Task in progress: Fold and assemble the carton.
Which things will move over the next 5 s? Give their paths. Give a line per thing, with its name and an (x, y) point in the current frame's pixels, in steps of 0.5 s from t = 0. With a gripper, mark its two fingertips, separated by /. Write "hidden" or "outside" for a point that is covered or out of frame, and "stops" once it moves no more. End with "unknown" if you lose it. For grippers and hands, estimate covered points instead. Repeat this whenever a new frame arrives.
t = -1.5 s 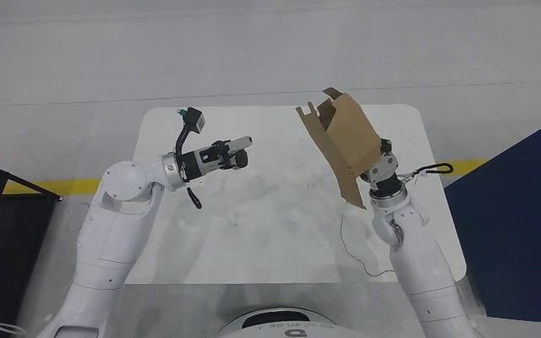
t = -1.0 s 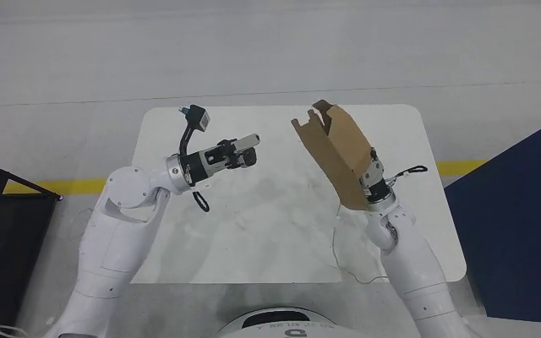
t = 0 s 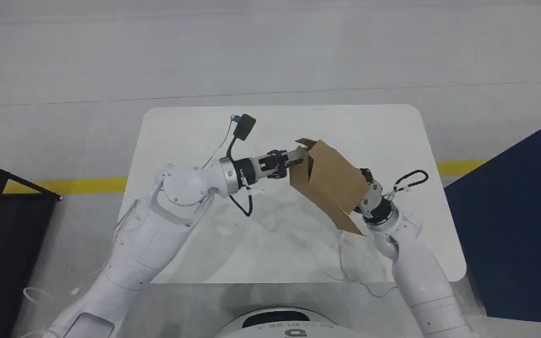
brown cardboard carton: (328, 179) (330, 181) (332, 182) (335, 183) (341, 182) stops
robot's left gripper: (284, 165)/(308, 151) (295, 170)/(324, 160) (275, 168)/(295, 153) (283, 182)/(305, 173) (284, 173)/(303, 161) (273, 166)/(287, 154) (293, 161)/(316, 151) (307, 169)/(337, 165) (280, 165)/(299, 153) (284, 172)/(304, 160) (297, 172)/(323, 163)
robot's right gripper: (337, 163)/(337, 163) (336, 168)/(335, 169) (340, 167)/(340, 167) (338, 165)/(338, 166) (349, 164)/(349, 164) (345, 163)/(345, 163) (345, 165)/(345, 166) (348, 167)/(348, 167) (351, 164)/(350, 165) (353, 161)/(353, 162) (346, 166)/(346, 166)

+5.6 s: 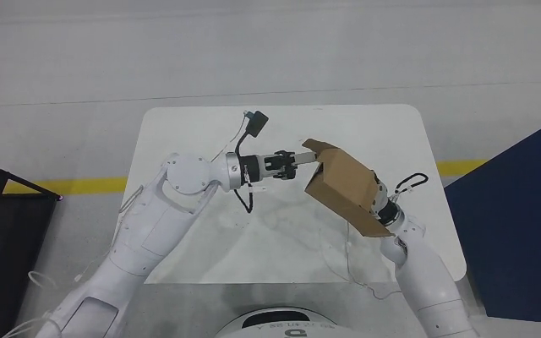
brown cardboard carton: (341, 183) (333, 191) (319, 198) (319, 193) (319, 189) (319, 185) (316, 185) (316, 183) (316, 184) (317, 184) (325, 182)
robot's left gripper: (294, 167)/(316, 156) (276, 156)/(265, 124) (297, 152)/(294, 122) (301, 159)/(294, 129) (301, 159)/(294, 129) (280, 153)/(283, 130) (274, 169)/(282, 156) (273, 176)/(280, 165) (281, 178)/(294, 170) (272, 160)/(272, 144) (278, 156)/(277, 146)
robot's right gripper: (345, 163)/(345, 164) (335, 171)/(335, 172) (316, 180)/(316, 180) (322, 167)/(322, 167) (318, 166)/(317, 166) stops

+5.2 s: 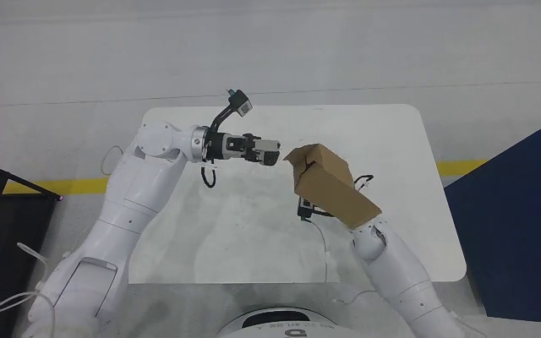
brown cardboard carton: (328, 182) (320, 177) stops
robot's left gripper: (278, 154)/(274, 145) (288, 159)/(279, 151) (272, 153)/(248, 137) (286, 154)/(274, 140) (285, 145)/(277, 137) (269, 148)/(249, 133) (283, 144)/(277, 137) (287, 147)/(285, 143) (286, 147)/(290, 145) (284, 148)/(291, 147) (285, 151)/(293, 152)
robot's right gripper: (320, 161)/(320, 161) (301, 158)/(301, 159) stops

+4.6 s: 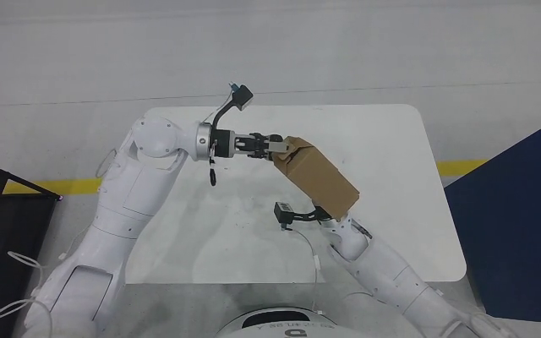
robot's left gripper: (284, 149)/(291, 148) (284, 151)/(293, 151) (283, 153)/(290, 153) (276, 156)/(287, 157) (280, 158)/(293, 161) (279, 158)/(293, 162) (279, 157)/(293, 160) (266, 153)/(281, 154) (260, 156)/(277, 150) (273, 157)/(290, 154) (246, 151)/(252, 136)

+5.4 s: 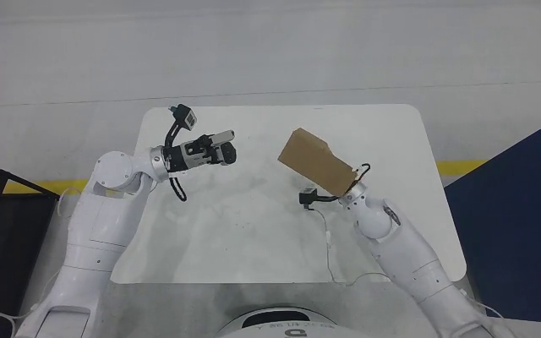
brown cardboard carton: (314, 161) (312, 164) (309, 168) (306, 171) (310, 171) (310, 171) (309, 171) (304, 173) stops
robot's right gripper: (304, 144)/(304, 144) (315, 135)/(315, 135) (343, 152)/(342, 152) (337, 163)/(314, 157) (328, 142)/(329, 131) (326, 156)/(334, 111) (327, 185)/(331, 139) (328, 180)/(332, 135) (332, 172)/(340, 126) (365, 131)/(389, 83) (357, 117)/(387, 72)

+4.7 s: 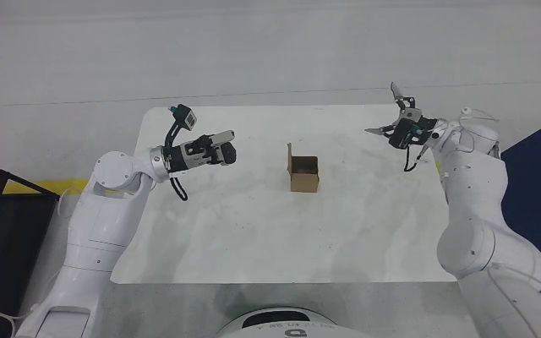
robot's right gripper: (365, 131)/(389, 84) (358, 114)/(388, 72) (358, 113)/(388, 71) (369, 107)/(388, 63) (375, 102)/(384, 70) (360, 96)/(339, 125) (377, 113)/(360, 163) (366, 122)/(354, 173) (329, 140)/(352, 176) (344, 138)/(372, 166) (315, 171)/(361, 161)

